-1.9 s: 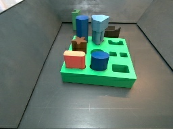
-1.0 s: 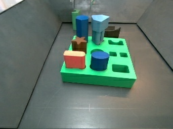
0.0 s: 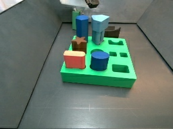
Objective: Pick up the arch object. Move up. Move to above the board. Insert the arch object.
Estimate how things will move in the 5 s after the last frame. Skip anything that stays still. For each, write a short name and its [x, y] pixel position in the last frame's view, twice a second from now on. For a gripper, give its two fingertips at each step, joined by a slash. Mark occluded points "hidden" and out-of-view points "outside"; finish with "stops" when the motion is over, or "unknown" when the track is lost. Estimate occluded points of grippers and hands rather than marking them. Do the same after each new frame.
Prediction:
green arch block: [77, 20] [77, 19] [76, 19] [76, 12] [76, 5] [77, 0] hidden hidden hidden hidden hidden
gripper: [82, 19]/[76, 18] [82, 18]/[76, 17] [82, 18]/[75, 17] [82, 9]/[75, 9] [82, 1]/[76, 1] outside outside outside outside outside outside

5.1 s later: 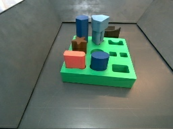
green arch block: hidden hidden hidden hidden hidden hidden hidden hidden [132, 8] [125, 20] [122, 31]
gripper: outside outside outside outside outside outside outside outside [136, 3]/outside [130, 22]/[128, 18] [124, 32]/[122, 28]

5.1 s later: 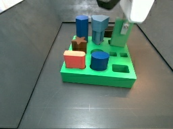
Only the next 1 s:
green arch block: [121, 32] [119, 31] [118, 34]
gripper: [124, 35]/[122, 30] [119, 33]/[118, 29] [122, 34]/[120, 30]

